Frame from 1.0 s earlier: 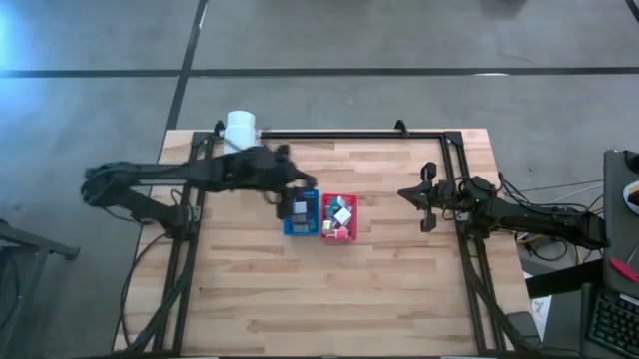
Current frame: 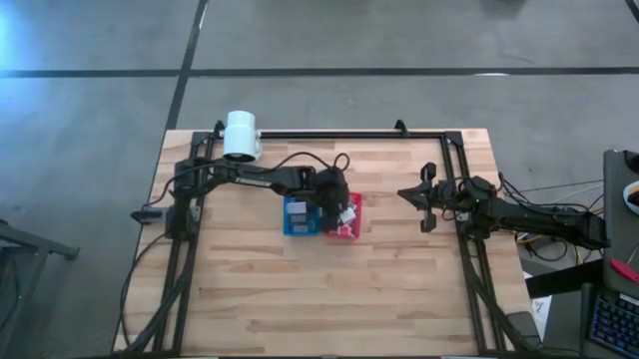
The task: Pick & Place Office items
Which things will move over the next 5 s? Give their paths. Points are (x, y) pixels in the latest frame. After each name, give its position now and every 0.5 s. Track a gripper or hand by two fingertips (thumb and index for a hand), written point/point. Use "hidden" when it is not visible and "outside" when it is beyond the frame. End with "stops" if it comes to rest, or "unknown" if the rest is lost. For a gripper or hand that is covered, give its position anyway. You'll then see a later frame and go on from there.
passerby's hand: outside outside outside outside outside outside outside (594, 7)/(600, 11) (475, 31)/(482, 36) (327, 60)/(333, 67) (178, 90)/(185, 98)
robot's left gripper: (342, 203)/(341, 211) (341, 203)/(341, 212) (340, 199)/(340, 213) (334, 186)/(333, 204) (284, 187)/(284, 189) (255, 192)/(255, 192) (252, 201)/(252, 202) stops

